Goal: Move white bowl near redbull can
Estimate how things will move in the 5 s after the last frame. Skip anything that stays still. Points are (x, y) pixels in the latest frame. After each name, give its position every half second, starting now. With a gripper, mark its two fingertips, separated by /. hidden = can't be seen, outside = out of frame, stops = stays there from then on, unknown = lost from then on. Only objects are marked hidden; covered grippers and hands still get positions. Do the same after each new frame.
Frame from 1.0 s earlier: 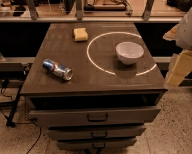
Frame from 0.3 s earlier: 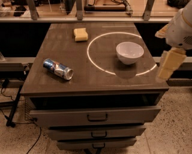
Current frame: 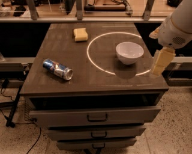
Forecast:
white bowl: (130, 53) (130, 53) (130, 53) (129, 53) (128, 54) (126, 53) (117, 48) (102, 42) (83, 42) (74, 49) (70, 58)
robot gripper: (153, 76)/(150, 36) (142, 77)/(139, 42) (134, 76)/(131, 48) (129, 72)/(126, 53) (126, 63)/(125, 56) (124, 61)/(125, 55) (116, 57)/(117, 51) (104, 54)/(103, 47) (87, 56)/(86, 48) (79, 61)/(77, 54) (75, 69)/(73, 62)

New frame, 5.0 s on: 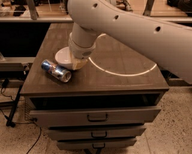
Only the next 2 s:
robot gripper: (75, 69)/(73, 62) (80, 76)/(70, 56) (90, 82)/(70, 46) (110, 68)/(96, 29) (134, 55)/(127, 12)

